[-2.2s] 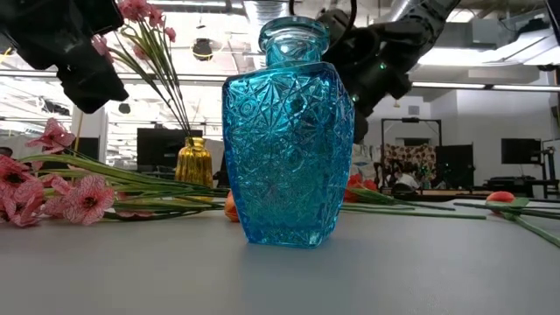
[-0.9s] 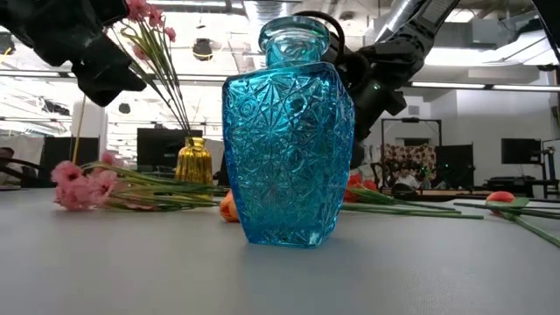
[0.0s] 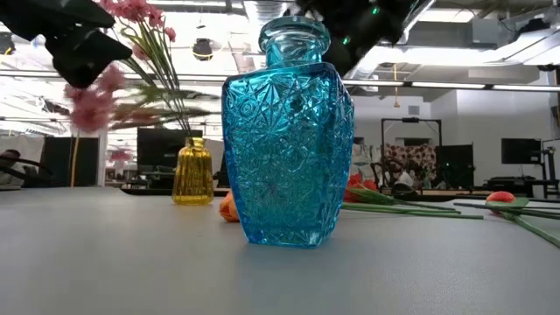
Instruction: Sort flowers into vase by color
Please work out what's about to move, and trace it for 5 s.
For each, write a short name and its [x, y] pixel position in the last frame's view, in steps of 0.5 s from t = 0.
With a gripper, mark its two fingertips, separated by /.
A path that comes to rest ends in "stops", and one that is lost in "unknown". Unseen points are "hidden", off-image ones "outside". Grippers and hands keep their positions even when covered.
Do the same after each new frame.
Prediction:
pink flower bunch: [149, 106] [171, 19] hidden hidden [242, 21] [237, 25] [231, 29] [210, 24] [199, 26] [184, 32] [183, 38]
robot's left gripper: [129, 53]/[114, 28] [128, 37]/[111, 9] [149, 20]/outside outside outside outside outside outside outside outside [193, 10]/[193, 10]
robot's right gripper: [272, 114]/[272, 115] [295, 38]/[294, 40] outside outside outside outside outside outside/[213, 3] [251, 10]/[251, 21] [261, 30]/[261, 40] [261, 30]/[261, 40]

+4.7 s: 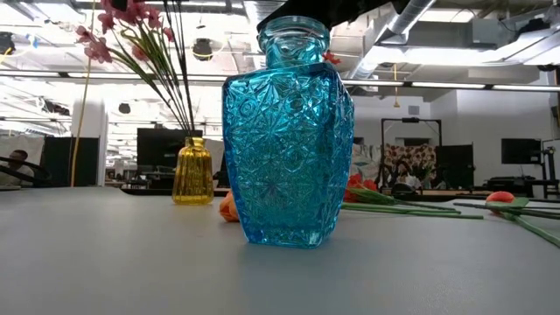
pink flower bunch: [177, 35] [186, 39] [188, 39] [186, 39] [183, 39] [181, 40] [179, 42] [174, 43] [169, 45] stops
pink flower bunch: [146, 60] [152, 64] [153, 66] [154, 66] [155, 67] [154, 67] stops
robot's left gripper: outside [198, 15]/[198, 14] [199, 21]/[199, 21] [199, 23]/[200, 23] [197, 33]/[197, 33] [191, 35]/[197, 33] [182, 50]/[188, 47] [165, 56]/[166, 52] [137, 66]/[132, 58] [102, 89]/[93, 77] [70, 103]/[58, 91]
robot's right gripper: [261, 30]/[261, 40] [261, 30]/[261, 40] [261, 30]/[261, 40] [261, 30]/[261, 40] [261, 30]/[261, 40] [261, 30]/[261, 40] [262, 33]/[262, 43] [262, 33]/[262, 43] [264, 36]/[264, 46] [286, 53]/[284, 65] [310, 12]/[306, 29]

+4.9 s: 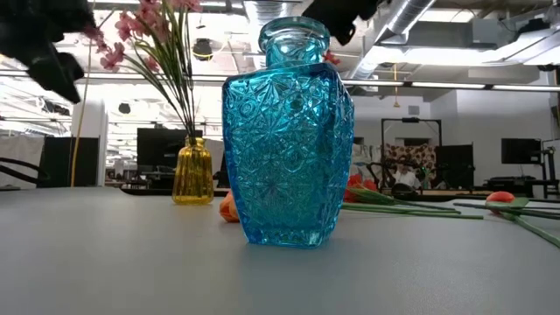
pink flower bunch: [528, 212] [528, 212] [528, 212] [528, 212] [528, 212] [527, 212] [519, 214] [507, 199] [475, 175] [397, 149] [300, 126]
orange-red tulip: [518, 215] [518, 215] [518, 215] [518, 215] [518, 215] [517, 215] [511, 216] [506, 217] [495, 218] [477, 218] [459, 218]
robot's left gripper: [78, 101]/[66, 90] [68, 91]/[52, 76] [77, 83]/[52, 68] [89, 90]/[60, 78] [91, 91]/[62, 78] [91, 91]/[62, 78] [92, 89]/[62, 75] [95, 88]/[67, 75] [97, 87]/[69, 75] [103, 86]/[77, 75] [115, 84]/[95, 74]
robot's right gripper: [306, 18]/[302, 35] [334, 20]/[333, 40] [409, 68]/[418, 88] [544, 142]/[552, 144] outside outside outside outside [471, 136]/[470, 137] [353, 133]/[352, 132] [291, 110]/[289, 109]

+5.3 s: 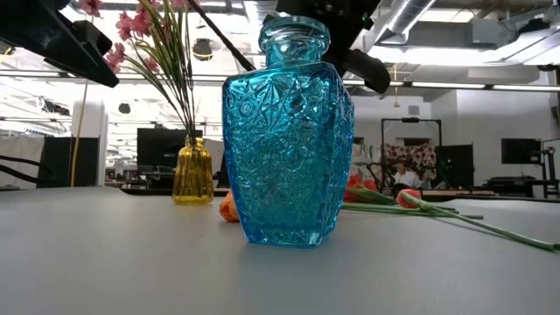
pink flower bunch: [284, 116] [284, 124] [245, 199] [245, 199] [245, 199] [245, 199] [246, 199] [248, 199] [266, 198] [297, 183] [297, 134]
orange tulip: [327, 210] [327, 210] [327, 210] [327, 210] [327, 210] [327, 210] [327, 210] [327, 210] [338, 211] [354, 213] [354, 213]
robot's left gripper: [117, 83]/[99, 74] [120, 80]/[103, 71] [122, 75]/[105, 64] [129, 71]/[115, 59] [170, 81]/[166, 66] [188, 158]/[191, 152] [198, 195]/[202, 191] [210, 224]/[216, 227] [207, 218]/[209, 220] [211, 207]/[211, 207] [232, 131]/[232, 130]
robot's right gripper: [286, 108]/[284, 106] [286, 108]/[280, 103] [280, 103]/[271, 95] [275, 109]/[282, 114] [283, 59]/[289, 67] [292, 51]/[297, 57] [288, 57]/[294, 62] [287, 56]/[293, 61] [287, 57]/[293, 61] [315, 18]/[319, 24] [352, 44]/[355, 51]

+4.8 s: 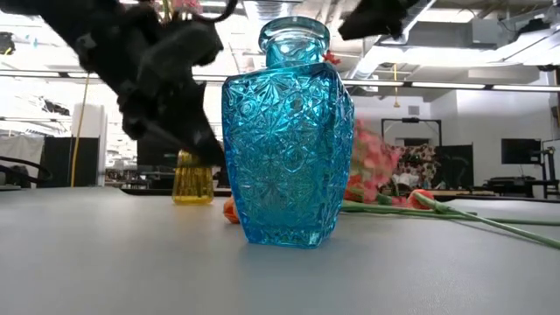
pink flower bunch: [302, 163] [289, 91] [280, 36] [280, 21] [282, 18] [282, 18] [284, 19] [283, 22] [282, 25] [260, 34] [238, 44]
robot's left gripper: [224, 163]/[225, 163] [236, 94]/[237, 94] [263, 46]/[263, 46] [275, 19]/[275, 19] [281, 12]/[281, 12] [284, 11]/[284, 11] [288, 13]/[288, 13] outside outside [170, 47]/[170, 47] [165, 66]/[165, 66]
robot's right gripper: [340, 32]/[344, 38] [361, 45]/[363, 55] [329, 30]/[331, 43] outside/[307, 4] outside/[306, 2] outside outside outside outside [271, 1]/[271, 2] [234, 26]/[234, 26]

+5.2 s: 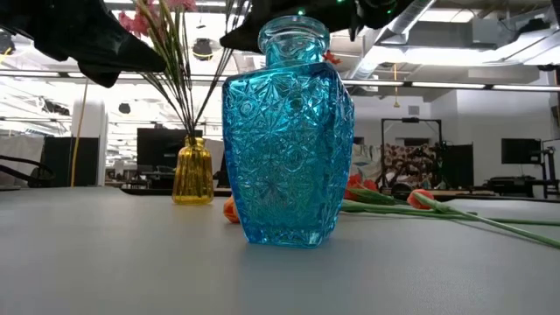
pink flower bunch: [229, 48] [231, 48] [234, 48] [233, 49] [227, 51] [227, 51] [246, 80] [252, 83] [253, 81] [247, 71] [245, 68]
robot's right gripper: [224, 39]/[225, 39] [226, 44]/[227, 44] [231, 39]/[232, 39] [231, 46]/[232, 47] [221, 66]/[222, 67] [220, 65]/[222, 66] [227, 82]/[237, 88] [241, 89]/[250, 93] [288, 84]/[290, 90] [310, 85]/[309, 91] [346, 72]/[343, 81]

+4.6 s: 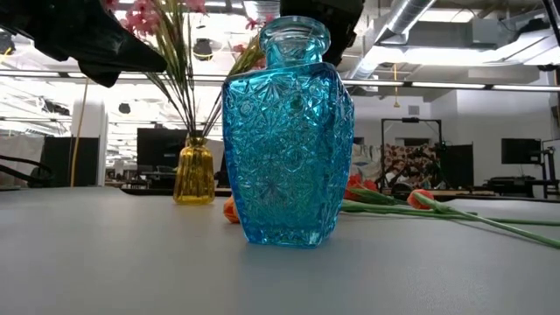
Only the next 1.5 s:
robot's left gripper: [164, 67]/[164, 67] [157, 42]/[157, 41] [151, 29]/[151, 28] [151, 29]/[151, 29]
robot's right gripper: [311, 85]/[311, 92] [352, 65]/[347, 74] [381, 102]/[384, 105] [384, 159]/[398, 158]

